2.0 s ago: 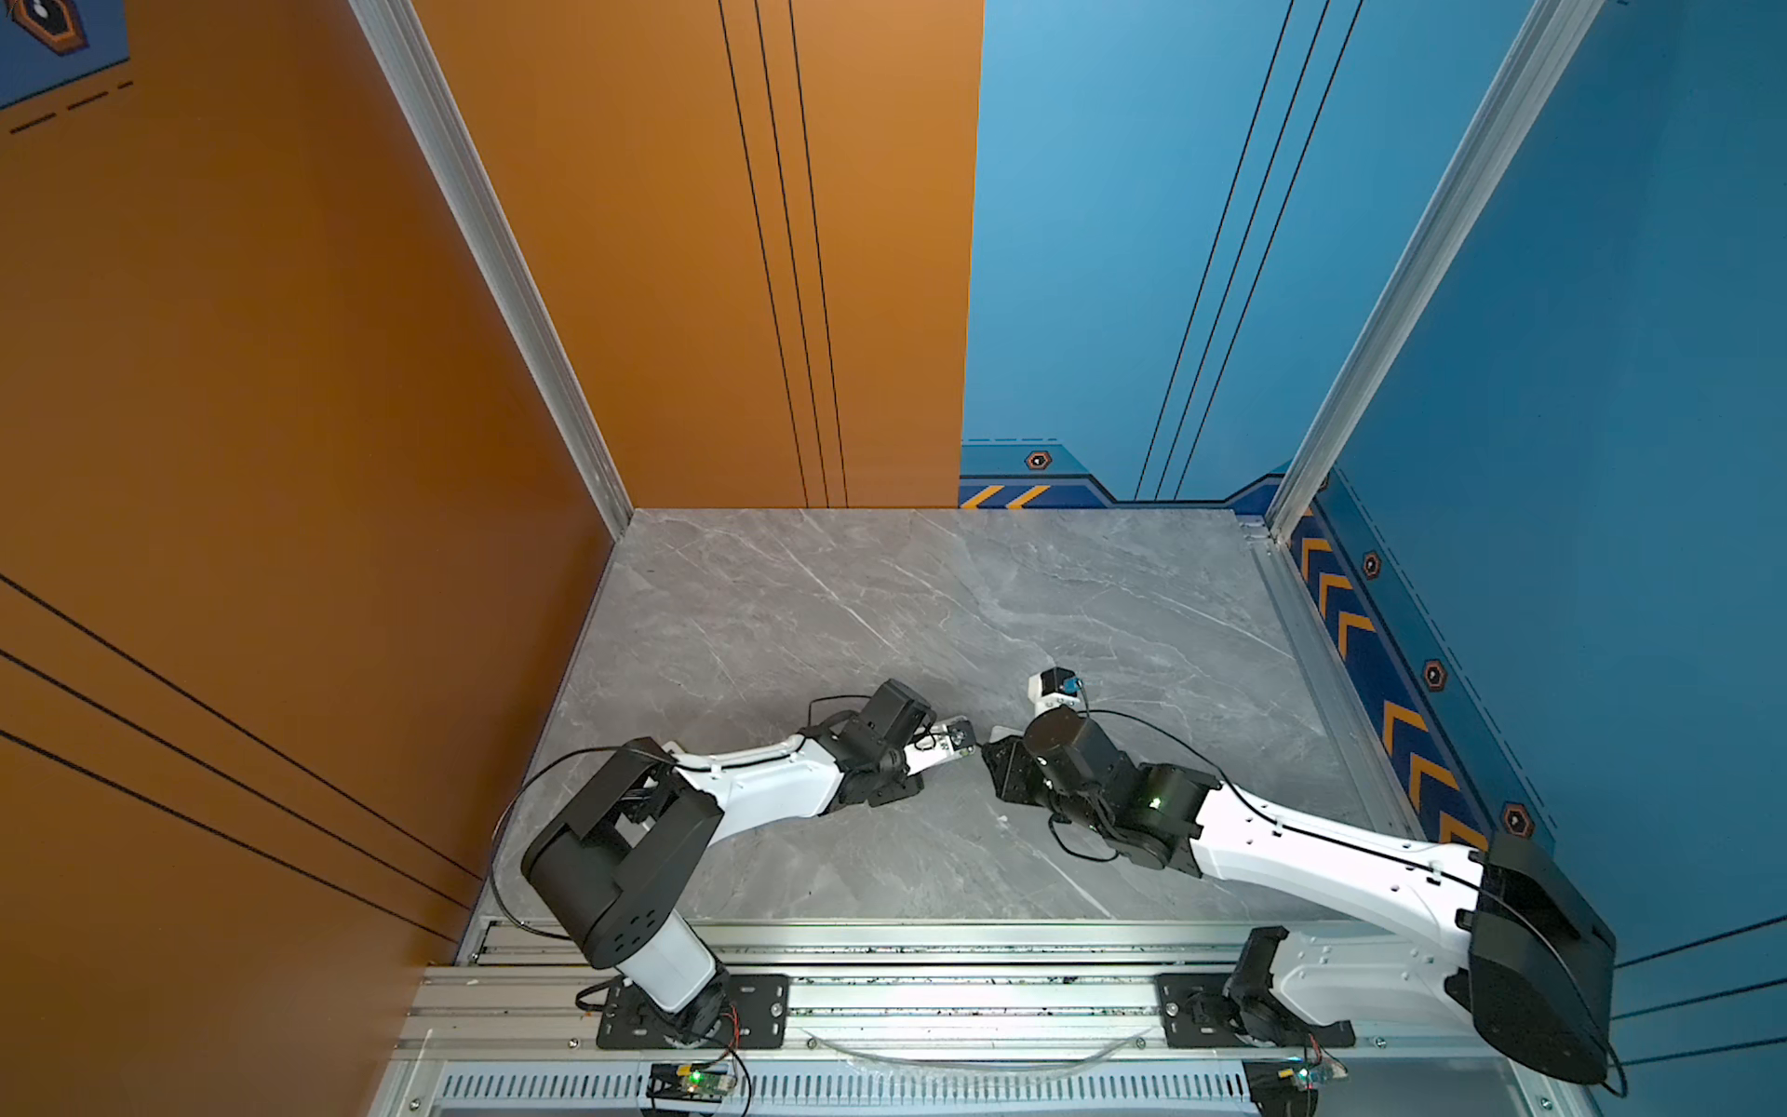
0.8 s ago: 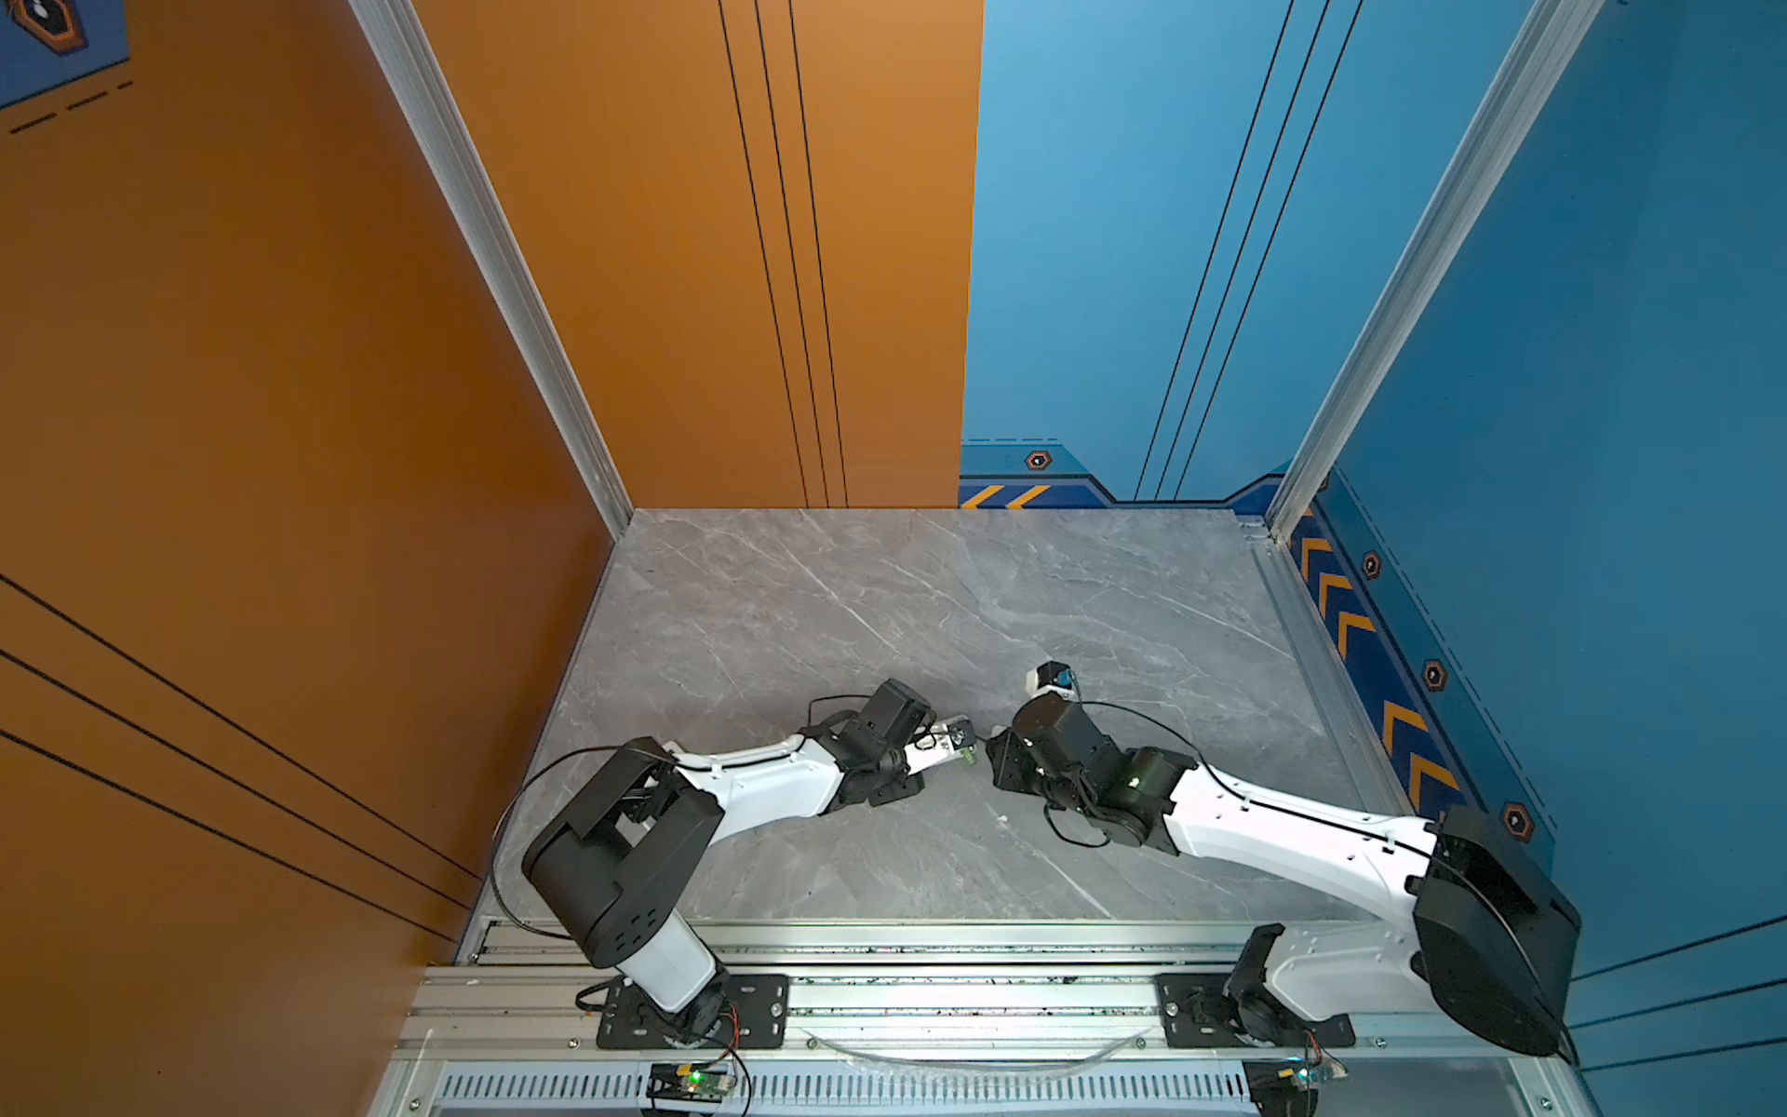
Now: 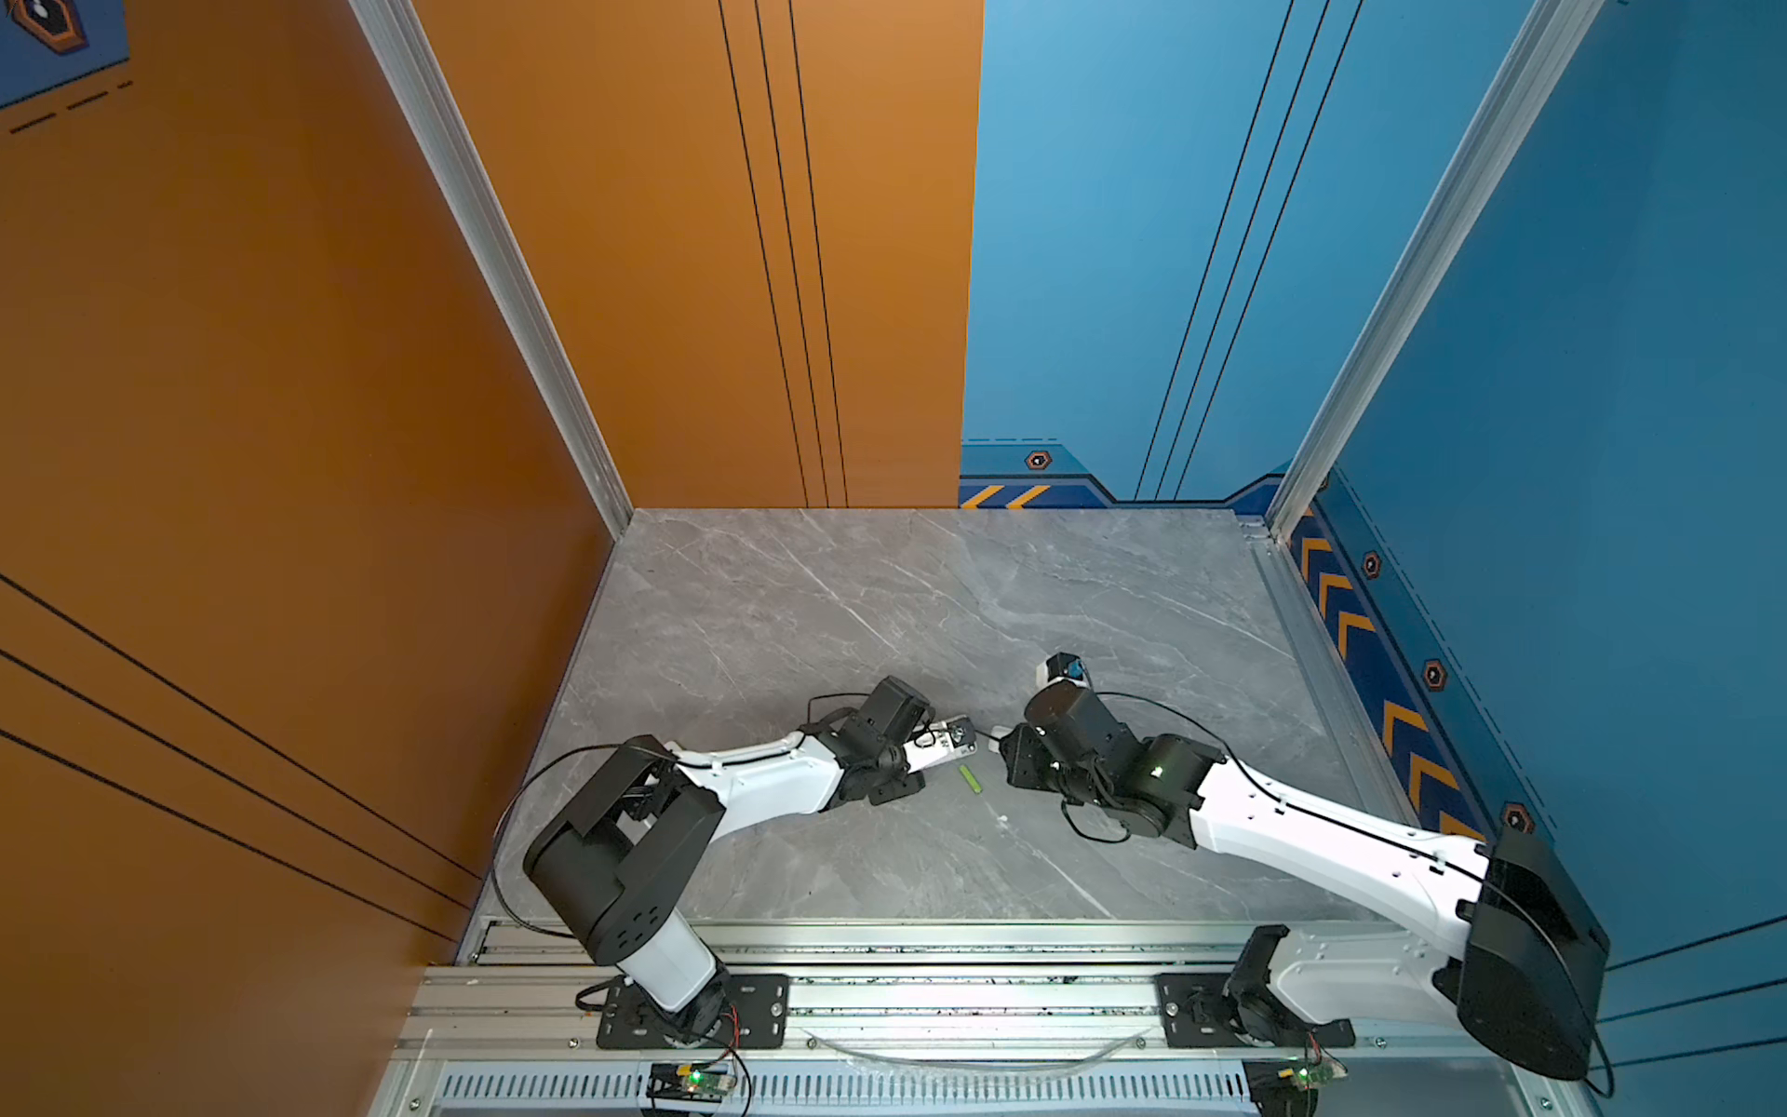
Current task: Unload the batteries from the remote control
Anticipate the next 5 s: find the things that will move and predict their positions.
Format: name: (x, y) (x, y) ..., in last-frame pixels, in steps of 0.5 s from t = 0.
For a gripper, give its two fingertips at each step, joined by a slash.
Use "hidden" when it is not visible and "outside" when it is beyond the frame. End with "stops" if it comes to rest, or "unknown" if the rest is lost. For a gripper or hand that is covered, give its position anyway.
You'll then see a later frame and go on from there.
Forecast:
black screwdriver with yellow end: (1022, 746) (1020, 759) (1019, 760) (1015, 760) (1011, 760) (1011, 760) (1011, 762) (1016, 767) (1024, 773) (1039, 768) (1092, 751)
robot's right gripper: (1001, 746)/(1018, 749) (1002, 768)/(1020, 769) (1001, 765)/(1019, 766) (991, 763)/(1009, 764) (991, 764)/(1009, 765) (993, 760)/(1011, 762) (995, 760)/(1012, 762) (989, 764)/(1007, 764) (1020, 762)/(1039, 764) (1034, 748)/(1053, 752) (1077, 739)/(1095, 745)

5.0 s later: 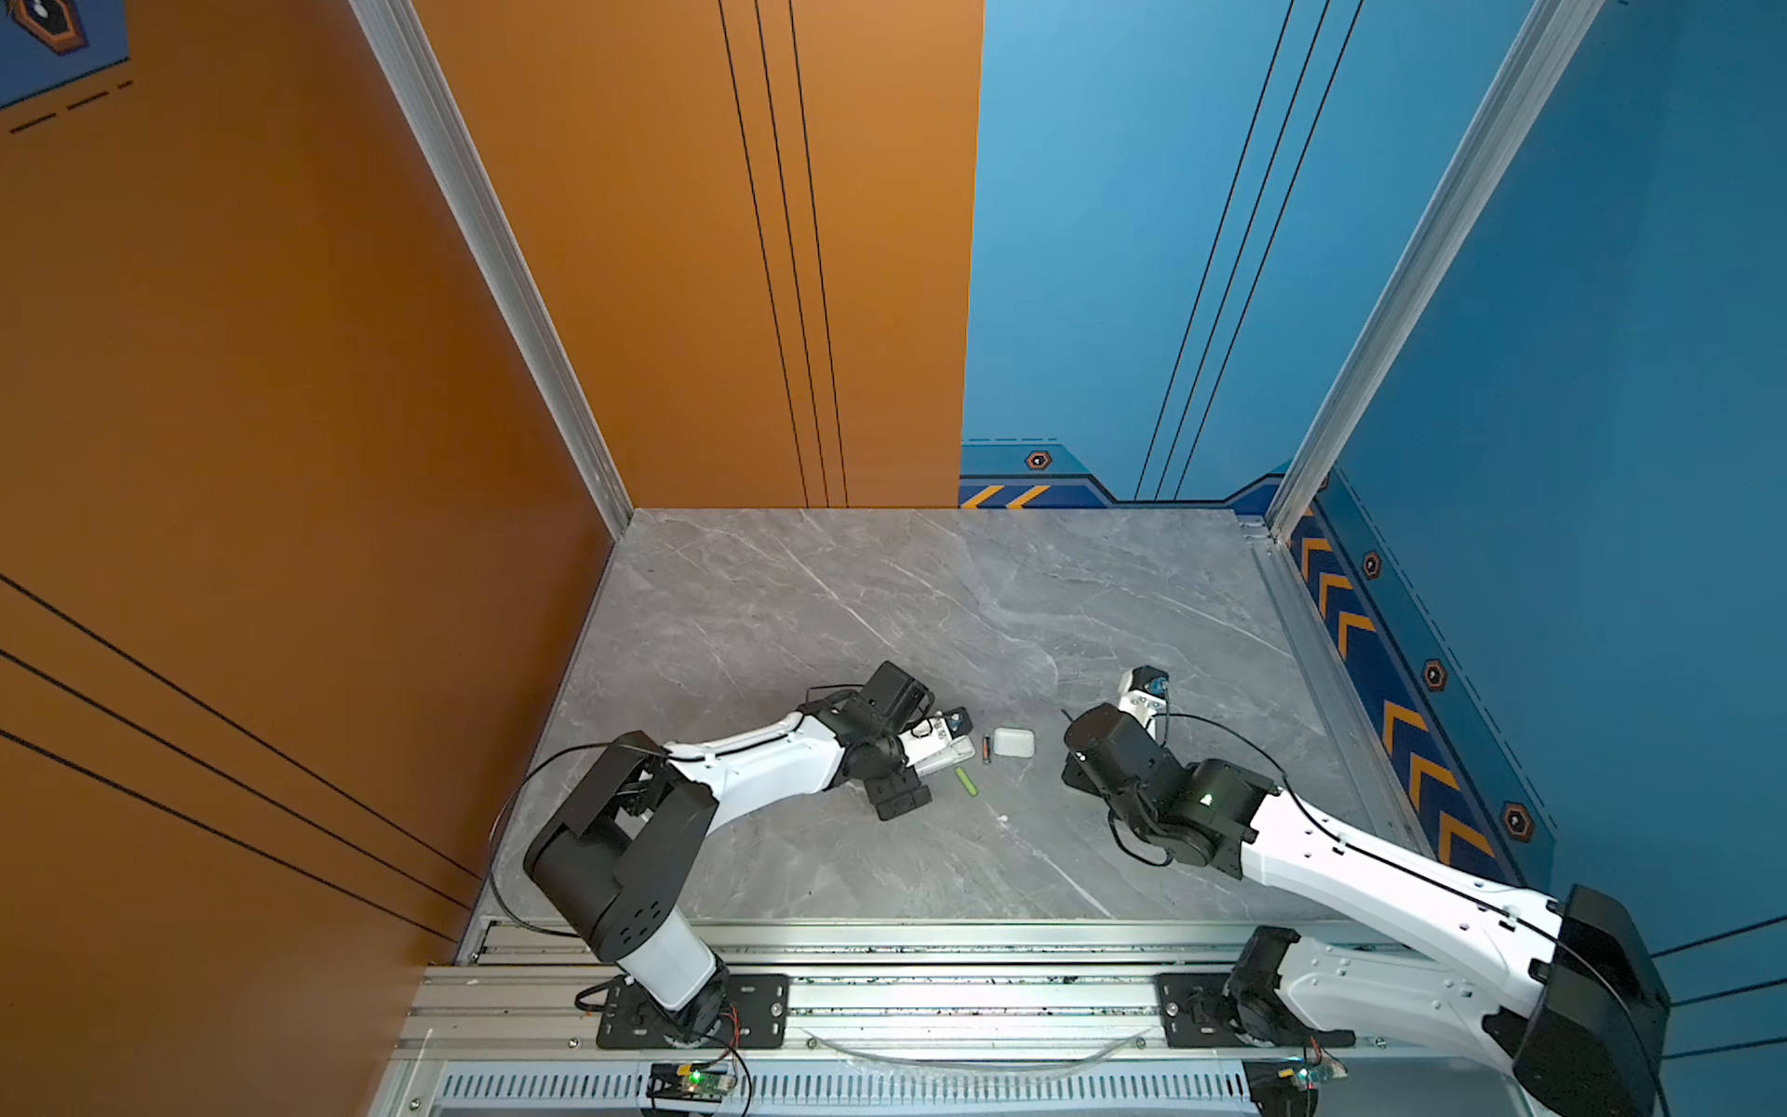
white remote with red batteries: hidden hidden hidden (687, 790) (687, 790) (687, 790) (698, 782) (786, 714) (833, 677) (851, 670) (898, 668)
black screwdriver with yellow end: (1092, 751) (1103, 751) (1114, 751) (1122, 747) (1082, 754) (1057, 752) hidden hidden (1053, 751) stops
robot's left gripper: (892, 731)/(916, 794) (808, 661)/(877, 684) (664, 806)/(732, 756) (659, 839)/(708, 774) (670, 827)/(711, 762) (676, 824)/(713, 774) (695, 802)/(721, 770) (804, 712)/(823, 678) (826, 695)/(842, 660) (847, 696)/(861, 661) (825, 660)/(845, 592)
robot's right gripper: (1077, 739)/(1095, 745) (1070, 737)/(1087, 741) (1063, 748)/(1080, 750) (1111, 748)/(1128, 754) (1093, 702)/(1150, 720) (982, 765)/(1040, 755) (947, 734)/(1004, 728) (848, 729)/(888, 722) (839, 706)/(866, 704) (848, 694)/(856, 693) (941, 673)/(952, 667)

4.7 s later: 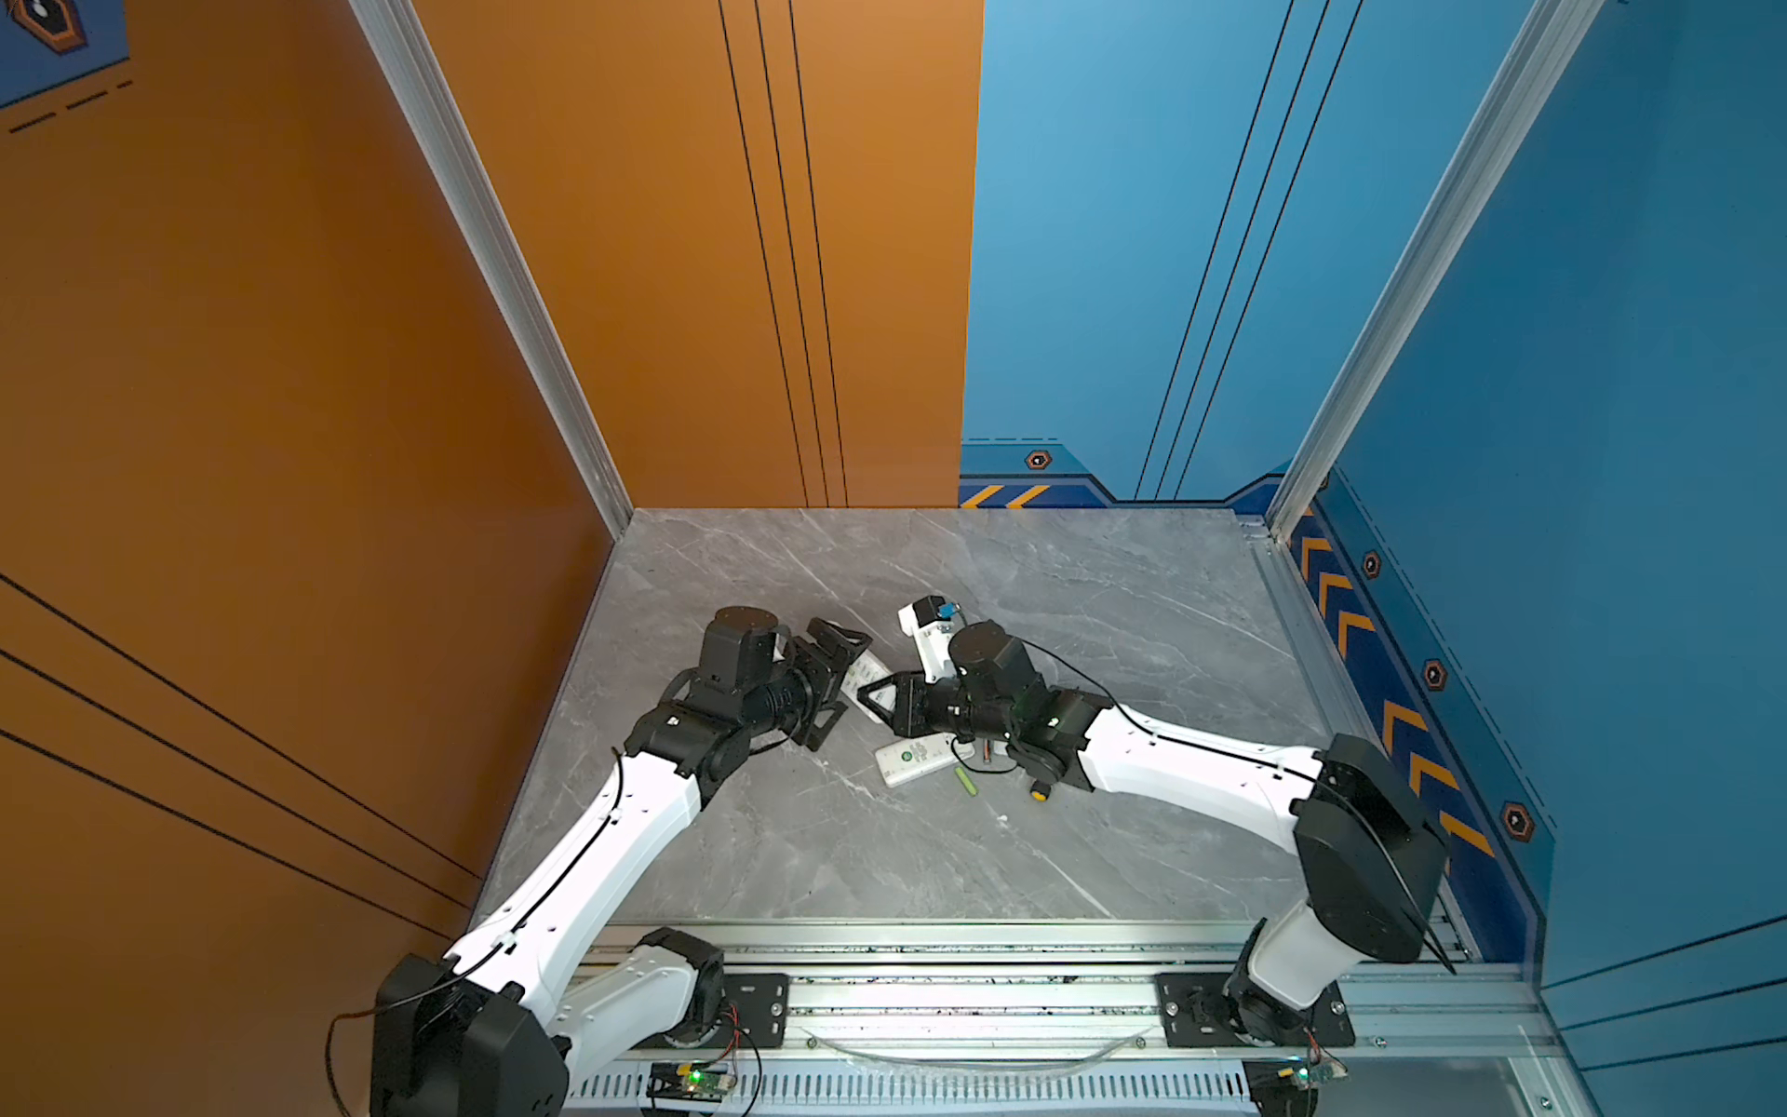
white remote with red batteries: (857, 670) (925, 666) (947, 673) (937, 687) (906, 670) (888, 642) stops
robot's left gripper: (843, 703)/(867, 639) (867, 661)/(889, 592) (916, 665)/(928, 614) (916, 669)/(919, 654) (879, 648)/(880, 637) (856, 608)/(858, 601) stops
robot's right gripper: (860, 694)/(869, 693) (981, 681)/(991, 672) (954, 702)/(962, 690) (953, 708)/(961, 693) (923, 755)/(976, 696) (968, 642)/(1002, 660) (917, 651)/(935, 673) (908, 655)/(924, 675) stops

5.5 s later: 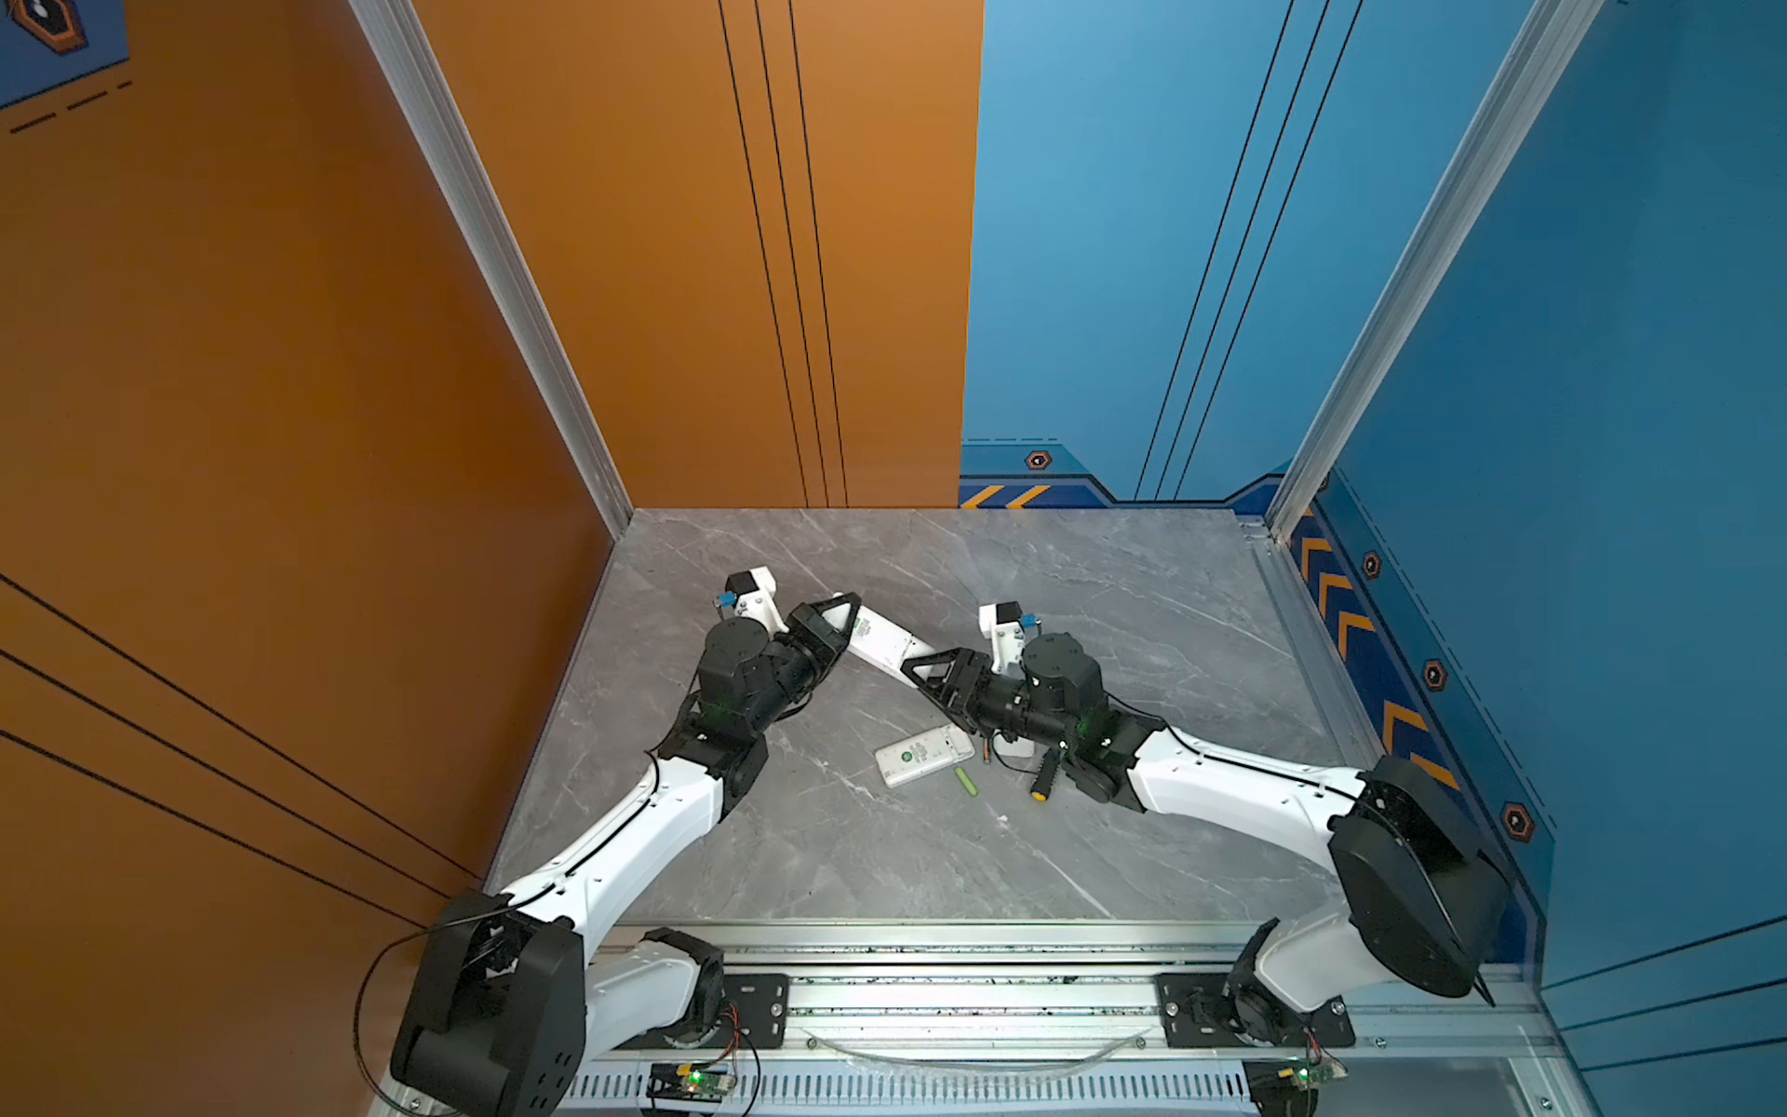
white remote with red batteries: (882, 642) (882, 639) (882, 642) (877, 653) (872, 664) (866, 676) (878, 684) (900, 695) (891, 701) stops
white battery cover: (916, 662) (921, 662) (927, 665) (924, 675) (929, 681) hidden hidden (1011, 698) stops
black screwdriver with yellow end: (1053, 751) (1053, 751) (1053, 751) (1053, 751) (1053, 751) (1053, 751) (1053, 751) (1053, 751) (1053, 751) (1053, 751) (1054, 710)
robot's left gripper: (854, 605)/(858, 599) (855, 603)/(859, 597) (851, 603)/(855, 597) (847, 615)/(850, 609) (844, 626)/(848, 620) (840, 644)/(845, 638) (851, 658)/(854, 651) (866, 678)/(884, 645) (832, 655)/(875, 615) (837, 658)/(892, 627) (834, 671)/(891, 639)
robot's right gripper: (904, 667)/(919, 684) (910, 660)/(916, 669) (912, 661)/(921, 675) (920, 671)/(929, 683) (925, 677)/(927, 679) (972, 631)/(976, 633) (1002, 686)/(1007, 687) (1004, 675)/(1053, 684) (1030, 741)/(1081, 755) (1031, 778)/(1070, 789) (1048, 781)/(1062, 785)

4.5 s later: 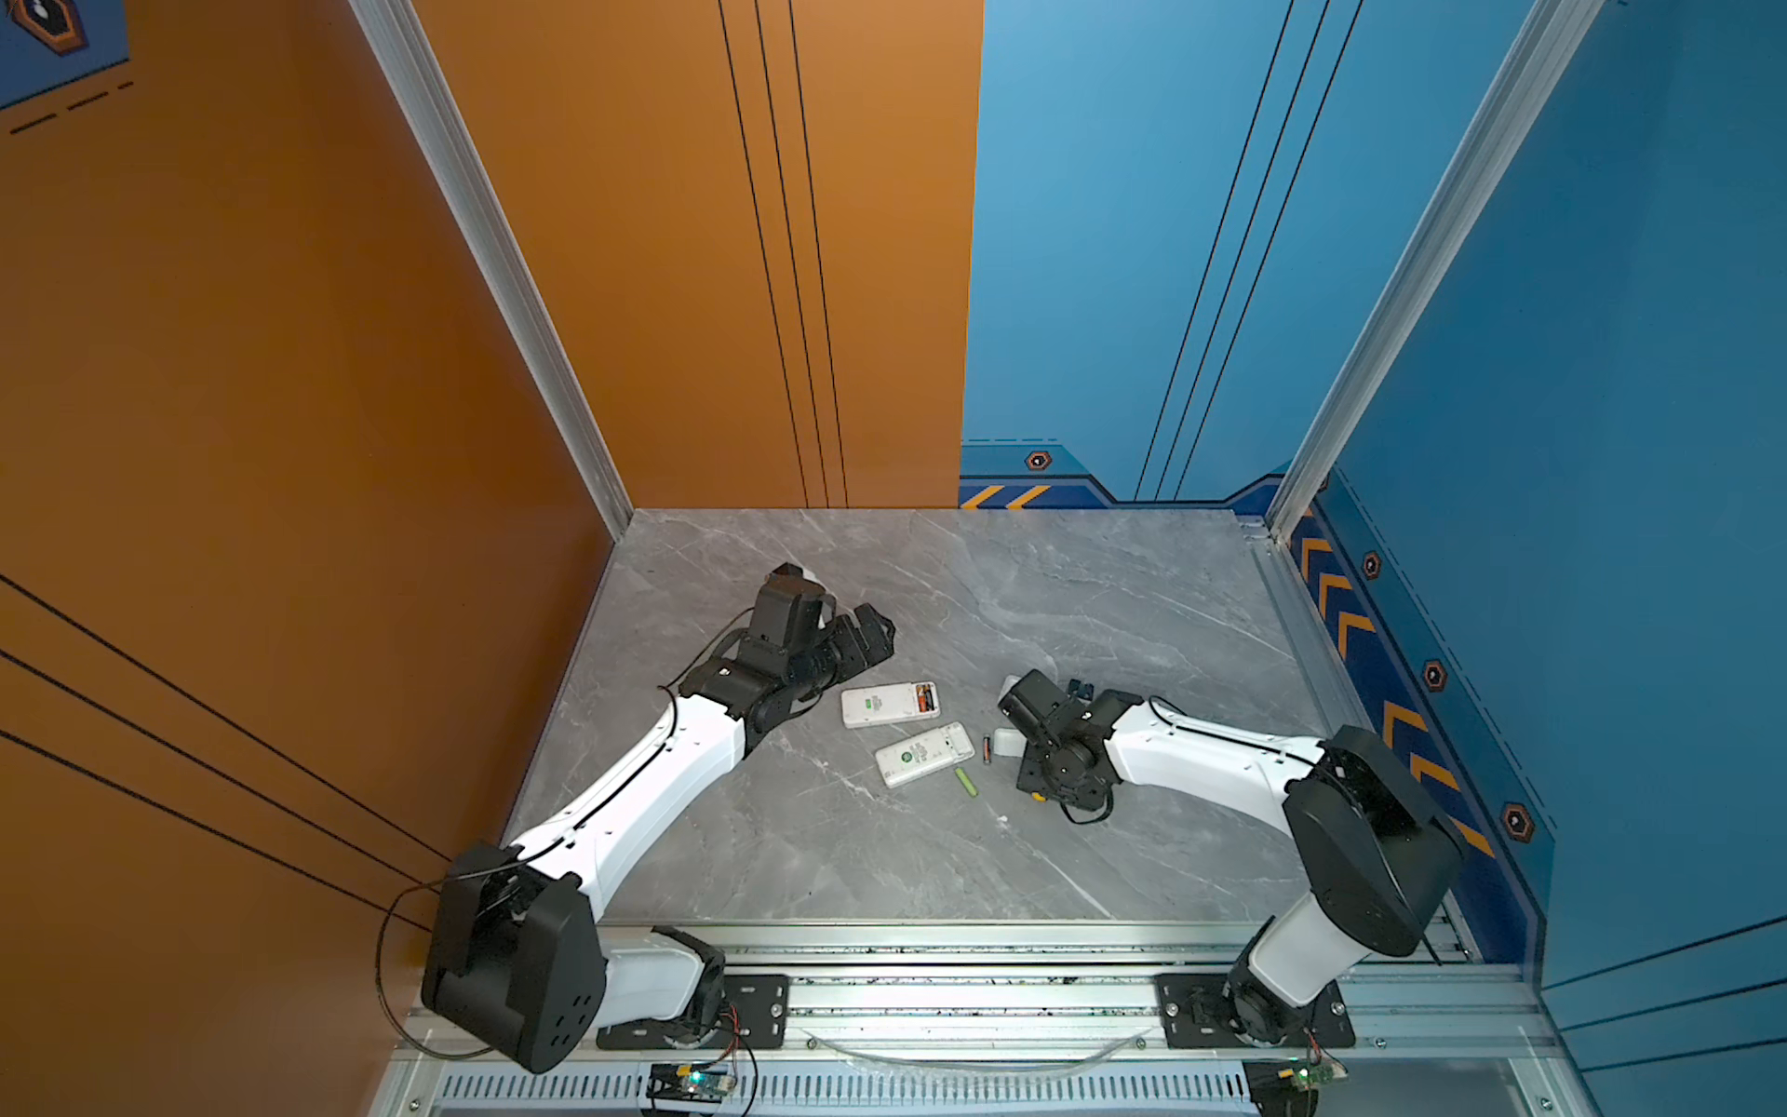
black screwdriver with yellow end: (1053, 751) (1054, 707) (1039, 687) (1003, 693) (996, 679) (1002, 653) (1009, 628) (1011, 617) (1015, 621) (1019, 624) (1032, 643)
robot's left gripper: (836, 658)/(892, 627) (836, 671)/(892, 639) (912, 633)/(933, 585) (935, 680)/(950, 636) (943, 697)/(950, 675) (939, 684)/(939, 681) (949, 612)/(948, 610) (955, 600)/(954, 598) (958, 602)/(957, 600) (963, 607)/(959, 597) (820, 638)/(823, 572)
robot's right gripper: (1031, 778)/(1069, 790) (1051, 783)/(1066, 787) (1051, 749)/(1067, 742) (1030, 751)/(1044, 739) (1012, 755)/(1022, 738) (999, 722)/(1050, 667) (1012, 594)/(1054, 585) (987, 629)/(1020, 613) (982, 627)/(1003, 616) (988, 623)/(997, 620) (1044, 648)/(1059, 646)

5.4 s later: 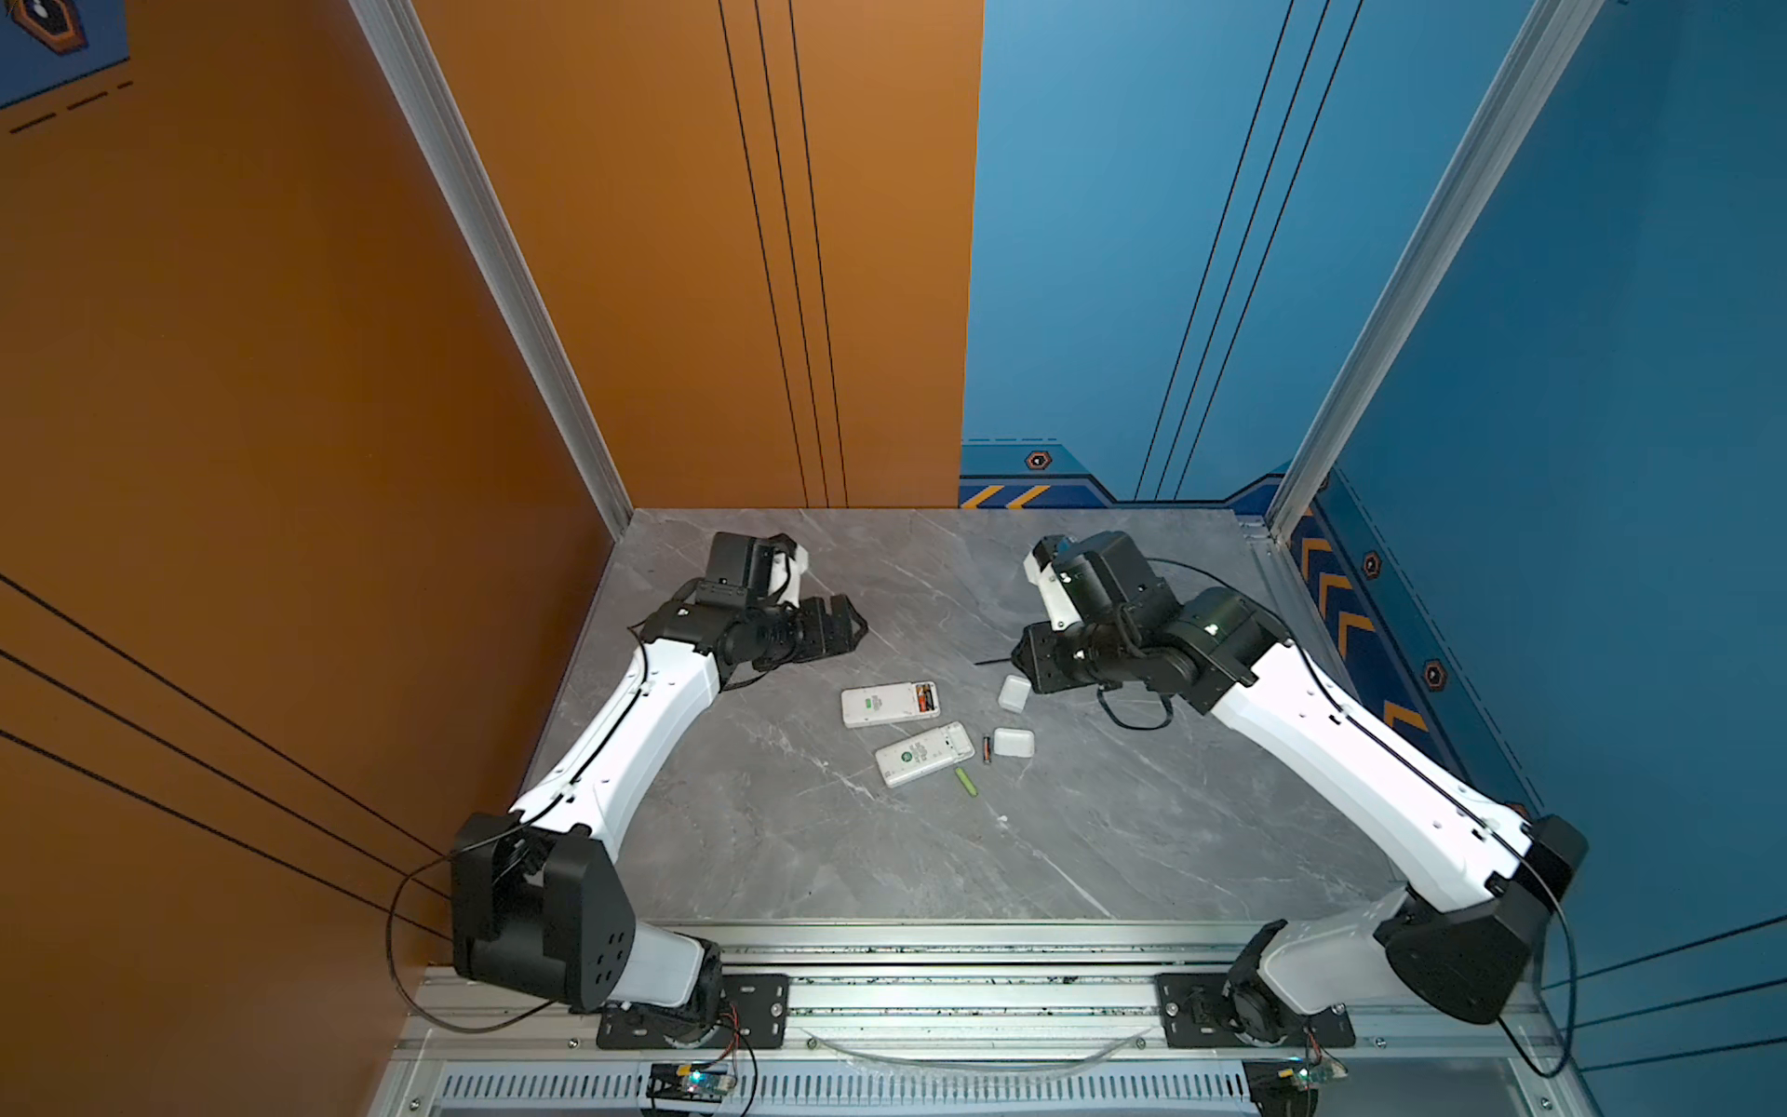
black screwdriver with yellow end: (1039, 656) (1009, 649) (994, 660) (983, 673) (988, 673) (986, 676) (986, 678) (983, 679) (976, 685) (973, 710) (979, 711)
robot's left gripper: (807, 642)/(865, 628) (846, 684)/(880, 718) (838, 686)/(869, 726) (855, 704)/(874, 732) stops
robot's right gripper: (1015, 659)/(1032, 656) (992, 653)/(1007, 650) (965, 669)/(980, 666) (963, 683)/(979, 679) (970, 683)/(985, 678) (965, 683)/(979, 678) (964, 687)/(977, 681) (965, 686)/(978, 681) (956, 693)/(971, 686) stops

